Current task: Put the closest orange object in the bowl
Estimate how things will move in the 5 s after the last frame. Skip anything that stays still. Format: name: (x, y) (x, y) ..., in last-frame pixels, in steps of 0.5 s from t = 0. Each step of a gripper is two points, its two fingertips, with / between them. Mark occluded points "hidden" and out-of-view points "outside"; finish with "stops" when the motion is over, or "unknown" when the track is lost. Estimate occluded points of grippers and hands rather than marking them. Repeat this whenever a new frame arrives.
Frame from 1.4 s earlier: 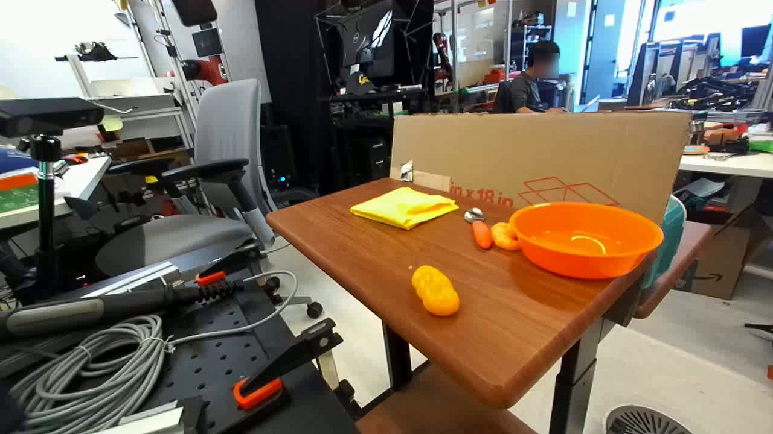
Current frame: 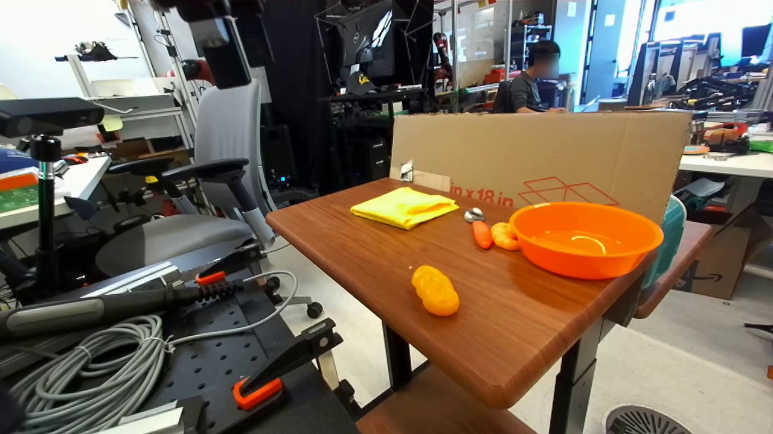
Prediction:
orange toy croissant: (436, 291) (436, 291) (436, 291) (436, 291) (436, 291) (436, 291) (436, 291) (434, 289) (436, 266) (457, 197) (501, 107)
gripper: (235, 83)/(261, 66) (315, 87)/(349, 57) (381, 138)/(422, 102) (394, 221)/(439, 182) (404, 258)/(453, 220) (410, 296)/(455, 258) (409, 322)/(452, 285) (427, 309)/(448, 289) (429, 297)/(448, 279) (450, 221)/(468, 205) (500, 129)/(518, 114)

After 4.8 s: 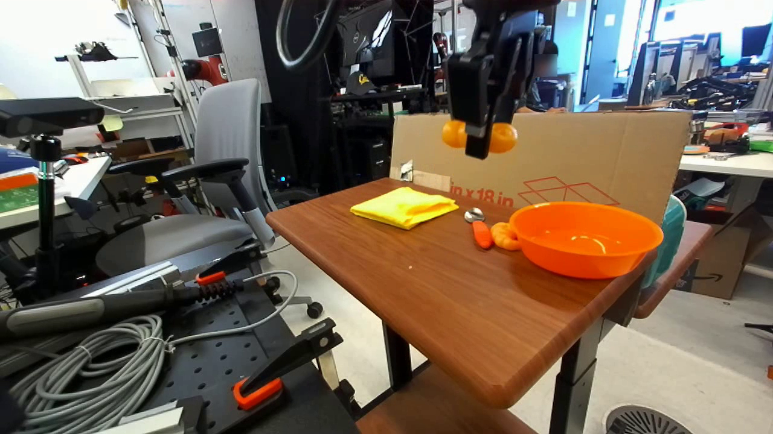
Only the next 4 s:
orange toy croissant: (479, 135) (531, 101) (568, 120) (586, 163) (593, 211) (602, 230) (608, 235) stops
orange plastic bowl: (586, 239) (586, 239) (586, 239) (586, 239) (586, 239) (592, 238) (600, 236) stops
gripper: (477, 157)/(495, 142) (530, 116)/(548, 101) (572, 138)/(589, 123) (585, 183)/(602, 169) (591, 230)/(608, 216) (598, 256)/(616, 240) (598, 250)/(632, 221) (596, 226)/(628, 197) (587, 152)/(612, 120)

